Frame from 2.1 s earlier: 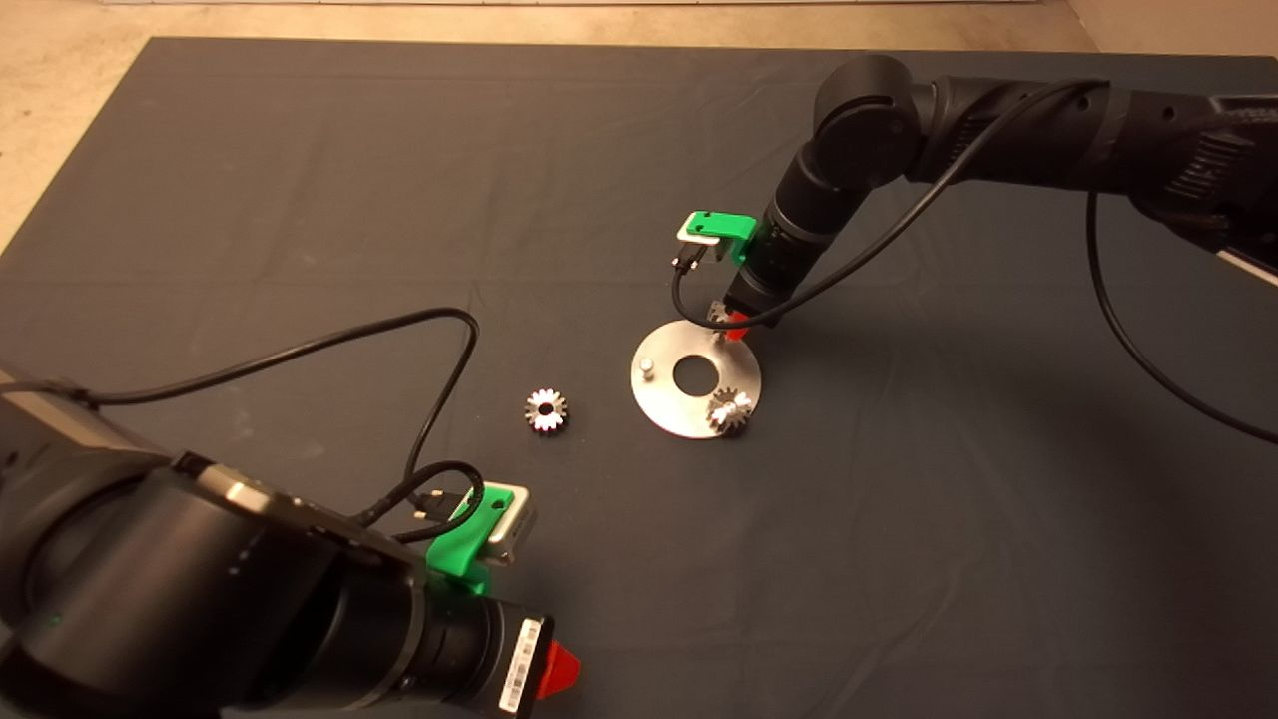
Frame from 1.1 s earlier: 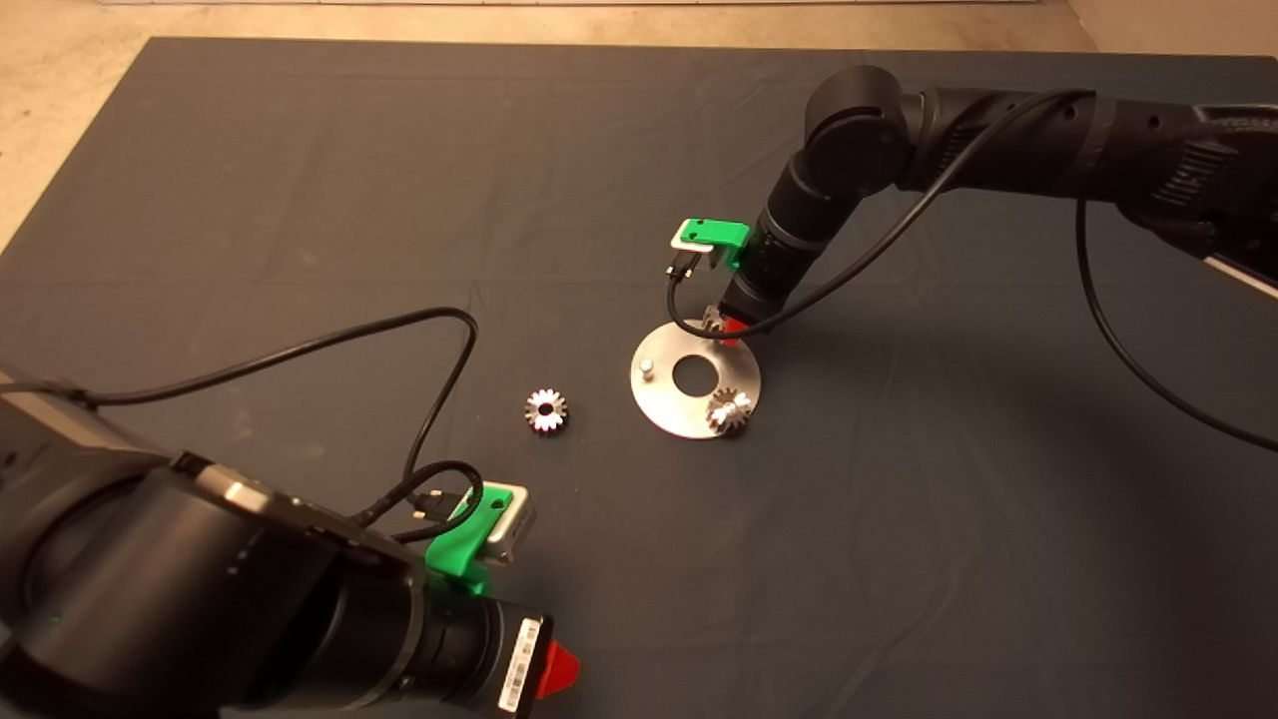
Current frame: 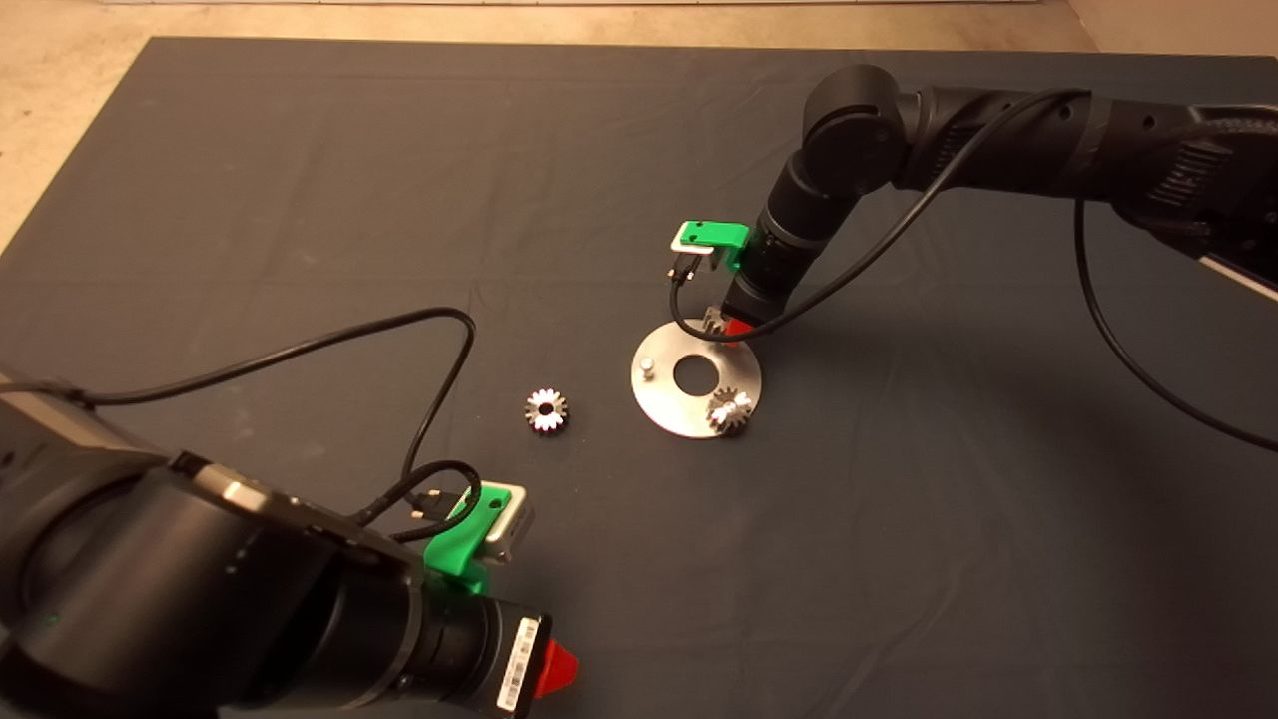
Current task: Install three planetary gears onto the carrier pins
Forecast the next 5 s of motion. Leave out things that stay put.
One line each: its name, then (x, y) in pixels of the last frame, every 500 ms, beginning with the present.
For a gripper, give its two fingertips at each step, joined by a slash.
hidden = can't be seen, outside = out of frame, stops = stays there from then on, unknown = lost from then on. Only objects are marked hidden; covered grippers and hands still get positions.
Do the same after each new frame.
robot's left gripper: (476, 649)/(561, 669) (476, 649)/(561, 669) (476, 649)/(561, 669) (476, 649)/(561, 669) (482, 647)/(565, 680) (506, 616)/(583, 663) (510, 518)/(571, 570) (469, 458)/(520, 510) (471, 397)/(520, 444) (478, 401)/(527, 445) (495, 396)/(544, 437)
robot's right gripper: (731, 335)/(739, 317) (731, 337)/(741, 315) (736, 340)/(749, 309) (776, 342)/(794, 309) (905, 440)/(928, 400) (1060, 515)/(1100, 475) (1086, 560)/(1136, 526) (1101, 562)/(1153, 531) stops

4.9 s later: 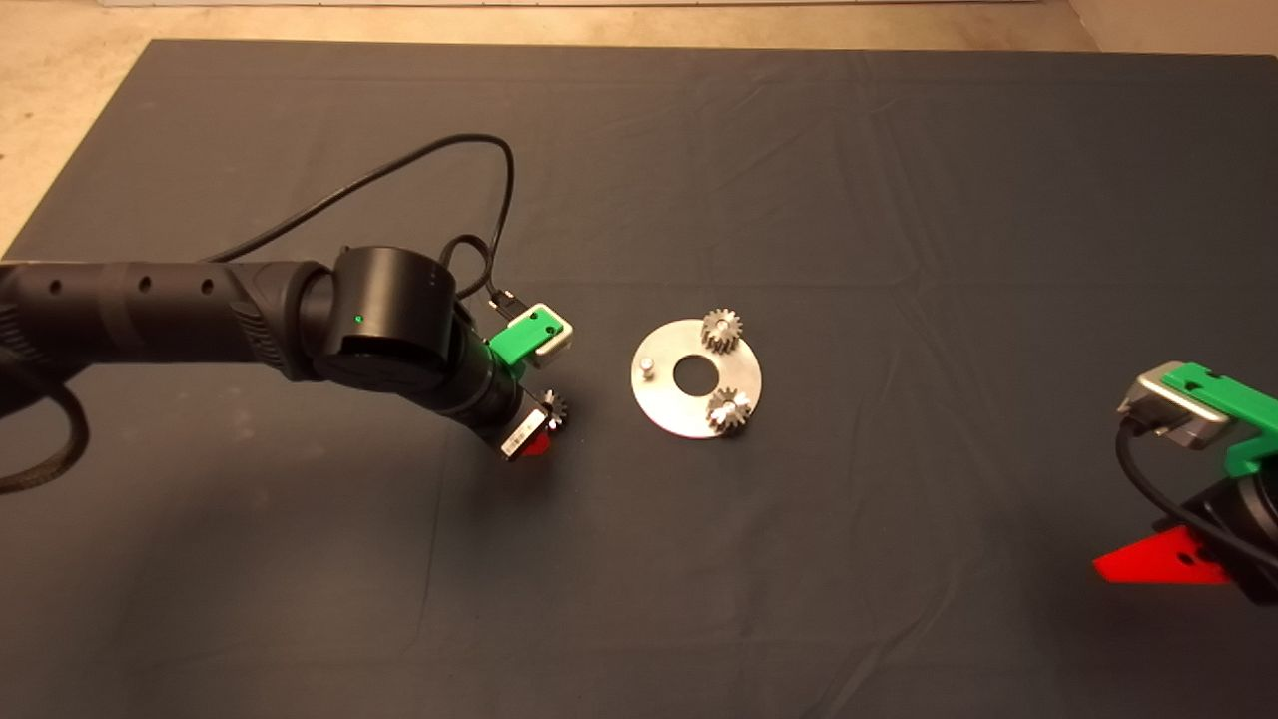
robot's left gripper: (490, 399)/(539, 440) (513, 395)/(562, 435) (518, 407)/(566, 446) (524, 402)/(573, 439) (529, 404)/(577, 442) (532, 409)/(577, 444) (534, 411)/(571, 439) (535, 411)/(567, 436) (539, 419)/(564, 438) stops

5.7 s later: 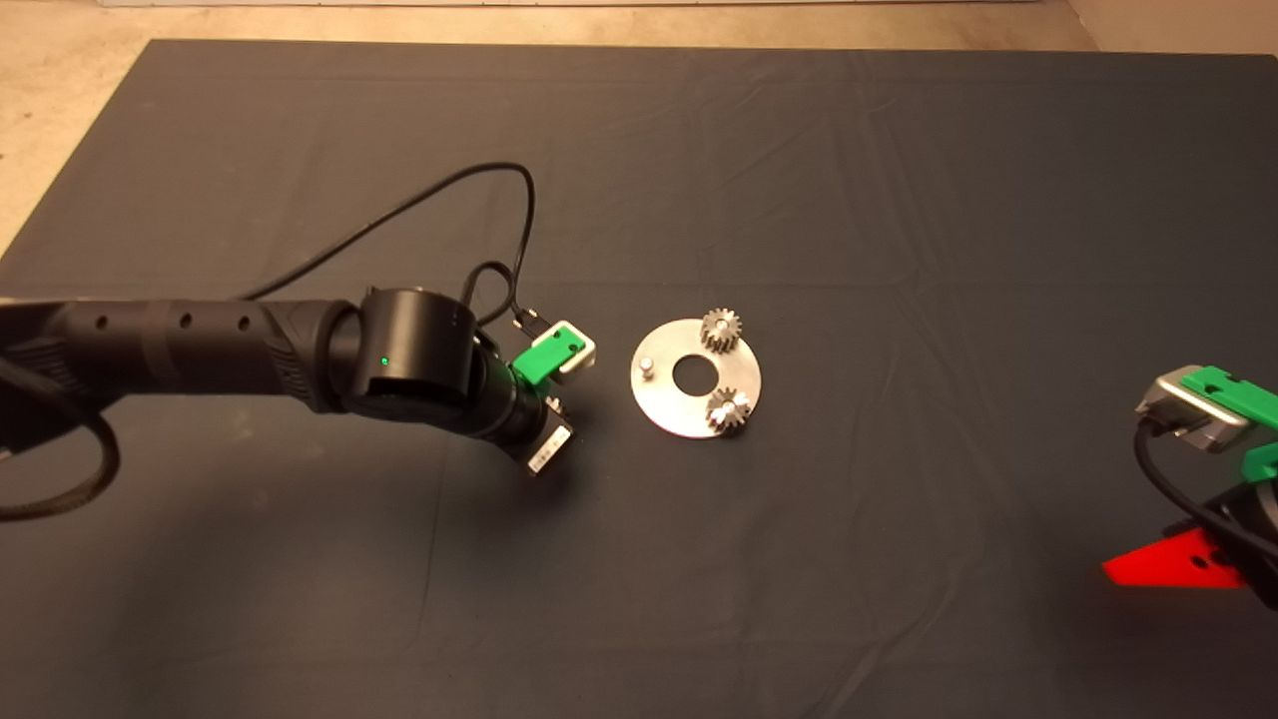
small silver gear: (545, 411) (582, 346) (615, 345) (627, 352) (636, 359) (644, 365) (648, 364) stops
robot's left gripper: (538, 425)/(553, 438) (561, 349)/(576, 363) (586, 346)/(601, 360) (619, 344)/(633, 358) (627, 365)/(641, 379) (627, 369)/(641, 382) (637, 363)/(650, 375) stops

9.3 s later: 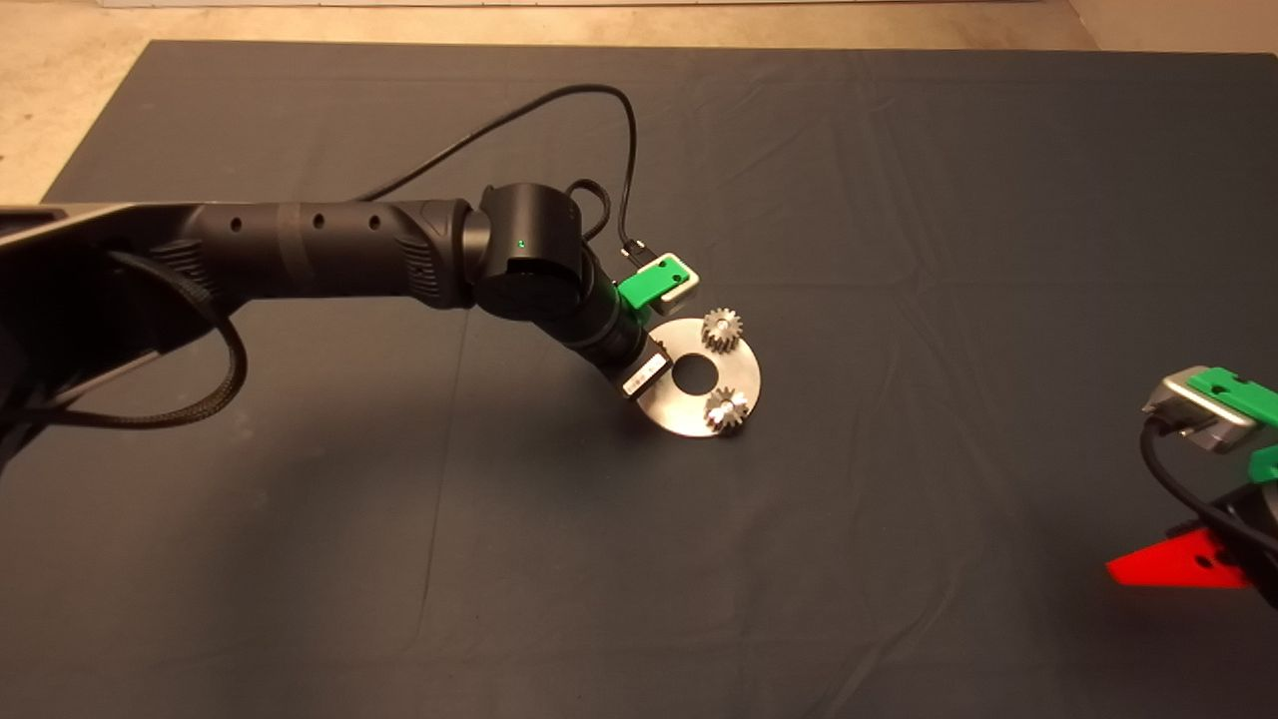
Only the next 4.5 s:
robot's left gripper: (634, 359)/(646, 371) (633, 358)/(647, 372) (632, 356)/(649, 374) (631, 353)/(655, 377) (556, 368)/(584, 395) (389, 502)/(432, 524) (396, 516)/(441, 532) (412, 554)/(457, 570) (445, 578)/(490, 593) (488, 610)/(533, 625)
robot's right gripper: (1120, 565)/(1174, 538) (1120, 565)/(1174, 538) (1120, 565)/(1174, 538) (1120, 564)/(1174, 538) (1093, 558)/(1140, 533) (1078, 563)/(1122, 537) (1072, 569)/(1117, 543) (1022, 601)/(1068, 578) (882, 580)/(936, 558) (869, 623)/(920, 604)

